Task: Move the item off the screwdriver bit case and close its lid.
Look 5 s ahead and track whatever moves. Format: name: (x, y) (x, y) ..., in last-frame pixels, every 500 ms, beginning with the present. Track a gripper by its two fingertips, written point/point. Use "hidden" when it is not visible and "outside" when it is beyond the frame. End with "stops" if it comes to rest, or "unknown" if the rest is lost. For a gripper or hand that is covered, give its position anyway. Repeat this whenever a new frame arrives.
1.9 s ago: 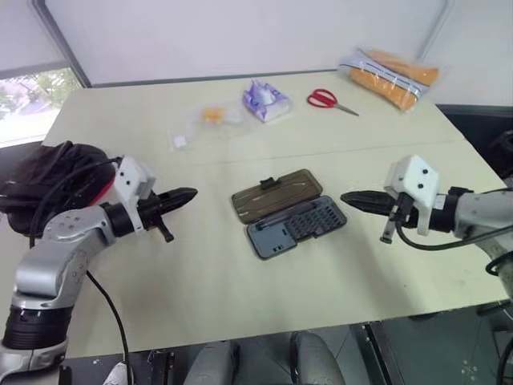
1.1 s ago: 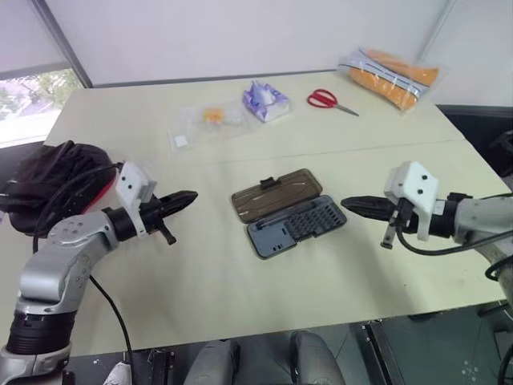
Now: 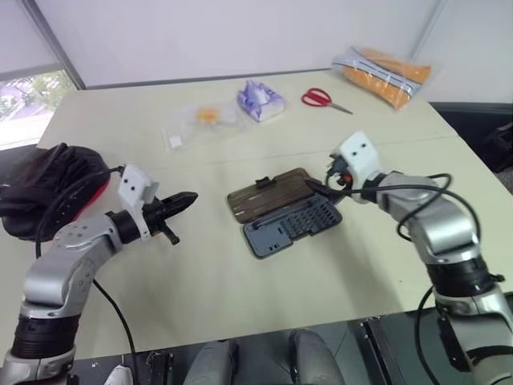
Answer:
screwdriver bit case with translucent lid: (285, 213) (287, 215) (289, 218) (293, 224) (296, 233) (298, 241) (299, 243) stops
left gripper: (198, 194)/(197, 197) (197, 194)/(196, 197) (196, 194)/(195, 197) (195, 194)/(194, 197) (195, 194)/(195, 196) (196, 195)/(195, 197) (196, 195)/(195, 198) (196, 196)/(195, 198) (206, 202)/(205, 204) (228, 215)/(227, 218) (250, 228)/(249, 231)
right gripper: (329, 156)/(305, 180) (321, 160)/(307, 185) (313, 165)/(309, 189) (311, 171)/(316, 195) (317, 178)/(320, 203) (321, 184)/(322, 210) (321, 186)/(321, 213) (321, 188)/(320, 216) (317, 188)/(314, 213) (306, 187)/(305, 201) (294, 186)/(295, 188)

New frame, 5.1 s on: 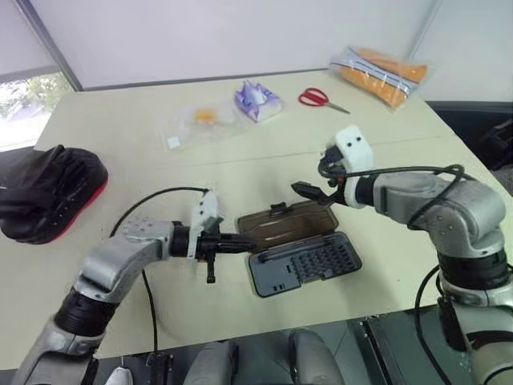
screwdriver bit case with translucent lid: (299, 247) (299, 247) (299, 247) (299, 247) (299, 247) (299, 247) (299, 247) (295, 247) (292, 244) (287, 239) (285, 236)
left gripper: (256, 242)/(256, 245) (266, 262)/(265, 265) (268, 274)/(267, 276) (279, 274)/(278, 276) (278, 274)/(277, 276) (278, 273)/(277, 276) (278, 273)/(277, 275) (277, 270)/(277, 273) (273, 262)/(272, 265) (263, 237)/(262, 239) (254, 218)/(253, 221)
right gripper: (291, 184)/(292, 187) (285, 193)/(285, 196) (293, 197)/(294, 200) (300, 205)/(301, 208) (297, 209)/(297, 211) (296, 209)/(298, 211) (295, 209)/(297, 211) (295, 207)/(297, 209) (296, 208)/(297, 210) (295, 204)/(296, 211) (295, 196)/(296, 210)

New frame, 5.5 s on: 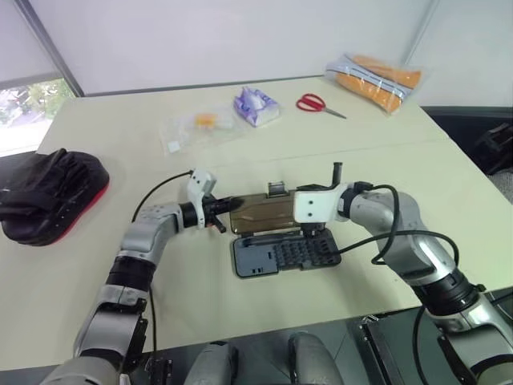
screwdriver bit case with translucent lid: (283, 233) (286, 235) (288, 237) (294, 253) (295, 253) (296, 254) (295, 253) (294, 252) (292, 252) (290, 253) (294, 255)
left gripper: (244, 200)/(244, 202) (252, 204)/(251, 206) (263, 209)/(262, 212) (282, 235)/(280, 237) (283, 223)/(281, 225) (284, 211)/(283, 213) (286, 217)/(285, 219) (293, 225)/(292, 228) (292, 229)/(290, 232) stops
right gripper: (296, 188)/(295, 210) (304, 178)/(304, 215) (341, 170)/(333, 211) (378, 192)/(363, 226) (351, 220)/(345, 243) (325, 247)/(328, 260) (313, 264)/(314, 268) (305, 271)/(305, 275) (300, 273)/(301, 276) (296, 270)/(297, 274) (306, 278)/(307, 282)

